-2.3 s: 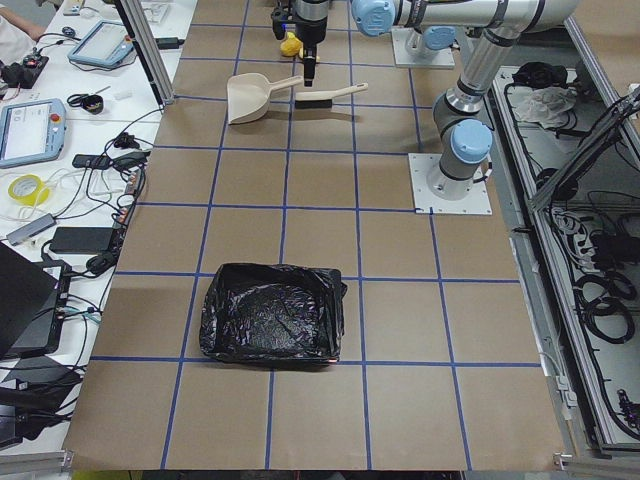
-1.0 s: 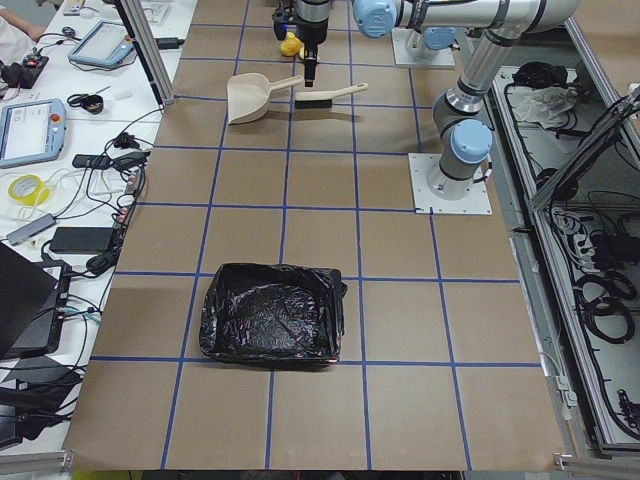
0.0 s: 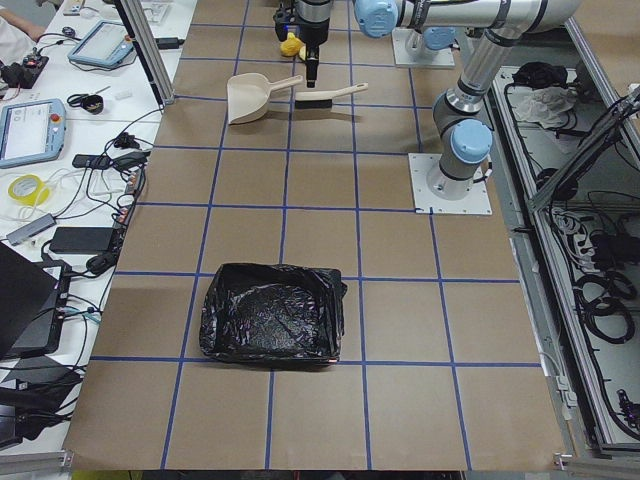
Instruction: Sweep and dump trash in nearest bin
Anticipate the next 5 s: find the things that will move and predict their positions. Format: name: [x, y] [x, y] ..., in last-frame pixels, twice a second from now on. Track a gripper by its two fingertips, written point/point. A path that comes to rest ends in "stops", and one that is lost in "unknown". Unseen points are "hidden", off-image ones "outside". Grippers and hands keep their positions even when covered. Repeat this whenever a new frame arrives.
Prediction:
beige dustpan: [254, 96] [254, 96] [254, 96] [254, 96] [255, 95] [255, 95] [258, 76] [263, 50] [277, 31] [293, 14] [304, 4]
robot's left gripper: [311, 88]/[311, 66] [319, 90]/[319, 69] [331, 89]/[333, 69] [342, 94]/[345, 75] [351, 101]/[354, 83] [357, 99]/[359, 82] [356, 98]/[357, 79] [356, 94]/[356, 76] [355, 95]/[353, 78] [358, 100]/[354, 86] [357, 99]/[353, 86]
robot's right gripper: outside [306, 5]/outside [286, 31]/[290, 20] [280, 80]/[282, 67] [289, 92]/[290, 79] [295, 92]/[294, 86] [293, 82]/[292, 77] [301, 33]/[298, 29] outside outside outside

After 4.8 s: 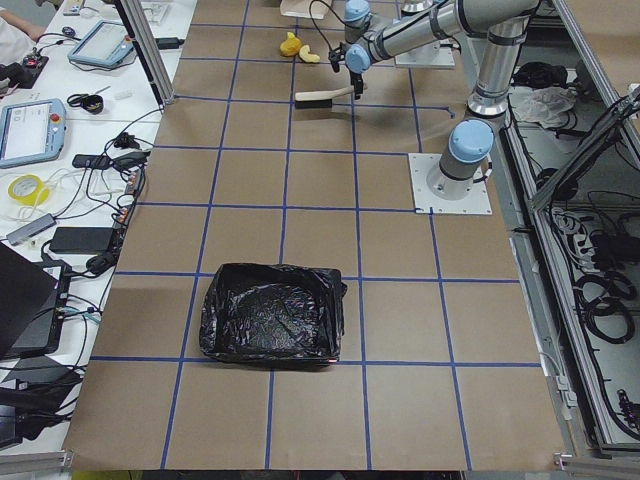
beige dustpan: [304, 3] [304, 6] [305, 10] [305, 12] stops
beige hand brush with black bristles: [323, 97] [318, 92] [314, 88] [309, 82] [302, 74] [302, 66] [311, 60] [311, 55] [311, 50] [311, 43] [311, 35]
yellow-orange lumpy toy food: [290, 47] [290, 47] [290, 47] [290, 47] [290, 47] [290, 47] [290, 47] [289, 46] [287, 44] [284, 41] [280, 38]
pale curved bread piece: [308, 55] [308, 55] [308, 55] [308, 55] [308, 55] [308, 55] [307, 53] [304, 50] [302, 46] [299, 41] [296, 35]
yellow-green sponge: [291, 37] [291, 37] [291, 37] [291, 37] [291, 37] [291, 37] [290, 37] [287, 36] [283, 35] [281, 32] [279, 28]
robot's left gripper: [358, 100]/[354, 87] [356, 97]/[353, 88] [354, 94]/[353, 90] [341, 72]/[339, 68] [329, 61]/[326, 56] [331, 52]/[327, 47] [343, 49]/[339, 44] [350, 45]/[347, 41] [345, 44]/[343, 39] [337, 44]/[336, 39] [337, 40]/[336, 35]

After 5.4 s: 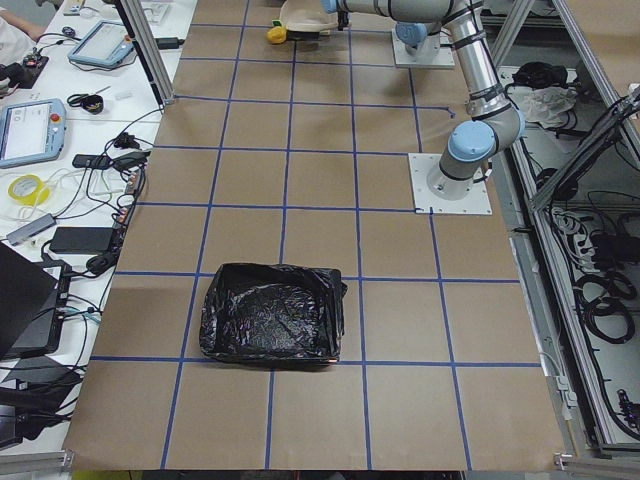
beige dustpan: [304, 16] [304, 16] [304, 16] [301, 16] [298, 17] [295, 17] [292, 17] [289, 17] stops
beige hand brush with black bristles: [311, 29] [320, 20] [313, 15] [300, 20] [286, 28] [272, 36] [274, 39] [281, 41] [289, 43] [292, 34] [294, 29]
pale curved bread piece: [294, 31] [296, 32] [296, 32] [296, 32] [296, 31] [296, 31] [296, 31] [296, 30] [296, 30] [291, 22] [290, 19]
robot's left gripper: [340, 32]/[339, 28] [349, 20]/[348, 15] [349, 13]/[347, 8] [325, 26]/[325, 21] [308, 39]/[308, 35] [298, 43]/[299, 39] [299, 46]/[300, 42] [308, 45]/[308, 40] [318, 42]/[317, 37] [321, 32]/[319, 27] [324, 22]/[322, 17]

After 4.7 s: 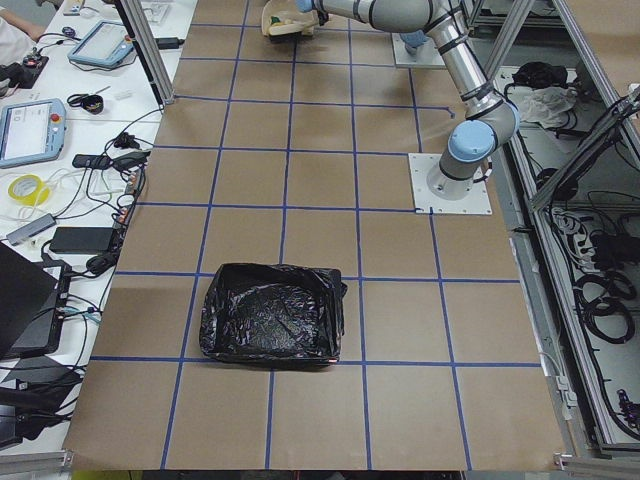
beige dustpan: [286, 17] [286, 17] [286, 17] [283, 13] [278, 7] [273, 0] hidden hidden hidden hidden hidden
beige hand brush with black bristles: [293, 30] [295, 29] [298, 28] [298, 34] [295, 49] [292, 63] [311, 79] [324, 89] stops
yellow-orange lumpy toy food: [277, 28] [275, 26] [273, 24] [270, 18] [267, 9] [263, 0] hidden hidden hidden hidden hidden
robot's left gripper: [322, 27]/[320, 22] [325, 19]/[323, 14] [330, 20]/[329, 15] [324, 31]/[323, 26] [314, 43]/[314, 39] [327, 62]/[327, 58] [348, 78]/[348, 74] [358, 88]/[358, 83] stops

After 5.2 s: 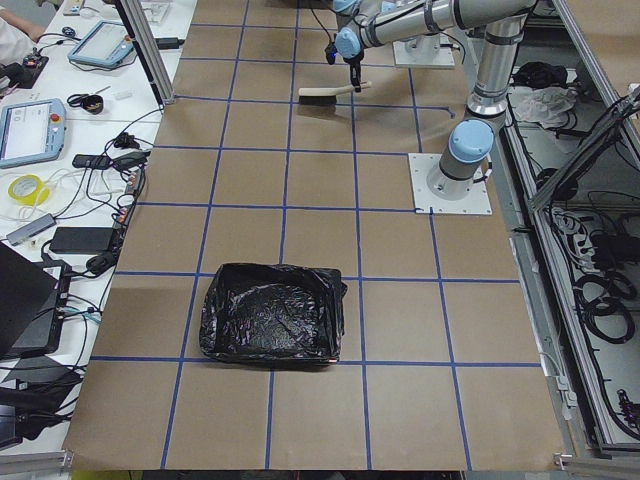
beige dustpan: hidden hidden hidden hidden hidden hidden [246, 0] [241, 25] [236, 52] [243, 66] [249, 79]
robot's left gripper: [359, 93]/[359, 89] [359, 94]/[359, 90] [358, 95]/[359, 87] [358, 96]/[358, 85] [354, 95]/[355, 85] [341, 81]/[342, 67] [308, 71]/[309, 54] [285, 82]/[286, 64] [294, 93]/[294, 73] [301, 96]/[300, 77] [303, 97]/[302, 78]
robot's right gripper: outside outside outside outside outside outside outside [279, 0]/outside [279, 47]/[279, 42] [283, 72]/[283, 67] [287, 81]/[286, 76]

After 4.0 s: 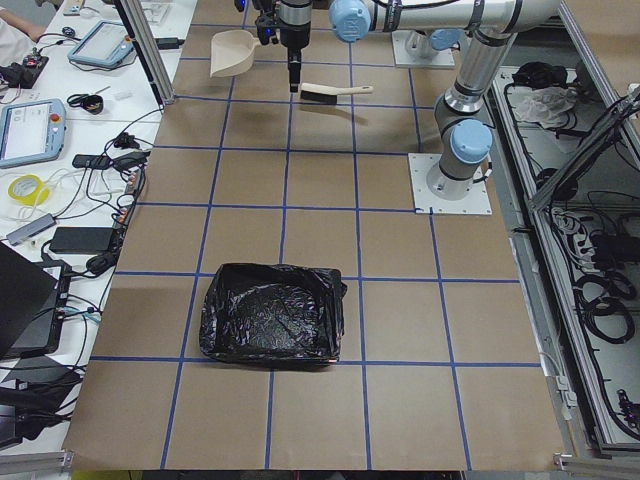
beige dustpan: [236, 52] [243, 66] [249, 80] [254, 90] stops
robot's left gripper: [295, 93]/[294, 73] [301, 96]/[300, 77] [303, 97]/[302, 78] [303, 96]/[301, 77] [304, 93]/[303, 73] [310, 96]/[309, 76] stops
robot's right gripper: [279, 47]/[279, 43] [283, 72]/[283, 67] [287, 81]/[287, 76] [296, 81]/[295, 76] [295, 80]/[294, 75] [295, 81]/[295, 76] [292, 82]/[292, 74] [282, 56]/[285, 41] outside outside outside

